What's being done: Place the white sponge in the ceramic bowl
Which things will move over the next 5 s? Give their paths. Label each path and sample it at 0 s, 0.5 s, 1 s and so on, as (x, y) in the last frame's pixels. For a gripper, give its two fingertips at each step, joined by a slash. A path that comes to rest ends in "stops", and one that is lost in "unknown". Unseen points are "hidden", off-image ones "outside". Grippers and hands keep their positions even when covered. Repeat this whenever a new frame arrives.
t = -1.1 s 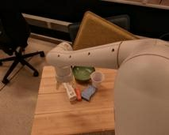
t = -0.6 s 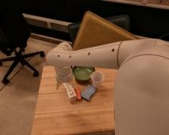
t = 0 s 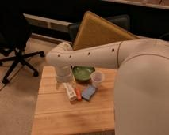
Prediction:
robot's right gripper: (58, 89)/(75, 87) (58, 89)/(75, 87) (58, 88)/(75, 86) (65, 69)/(81, 67) (68, 63)/(85, 63) (70, 72)/(87, 73) (79, 79)/(95, 81) (81, 80)/(96, 83) (82, 85)/(97, 88) (84, 88)/(99, 90) (84, 91)/(98, 92)

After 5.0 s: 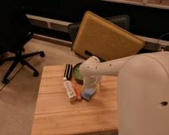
blue-gray sponge: (89, 93) (89, 93) (89, 93) (88, 94) (89, 94) (85, 94) (81, 89) (80, 80) (83, 72) (84, 66) (84, 66)
black office chair: (15, 36) (16, 36) (20, 36) (23, 37) (25, 37) (18, 34) (14, 30) (12, 29) stops
robot's right gripper: (84, 91)/(98, 92) (83, 91)/(96, 93) (84, 92)/(97, 93) (86, 93)/(94, 94) (90, 93)/(91, 93) (87, 92)/(88, 92) (82, 87)/(83, 87) (81, 76)/(82, 76) (85, 68)/(86, 68) (84, 64)/(87, 63) (80, 64)/(91, 62)

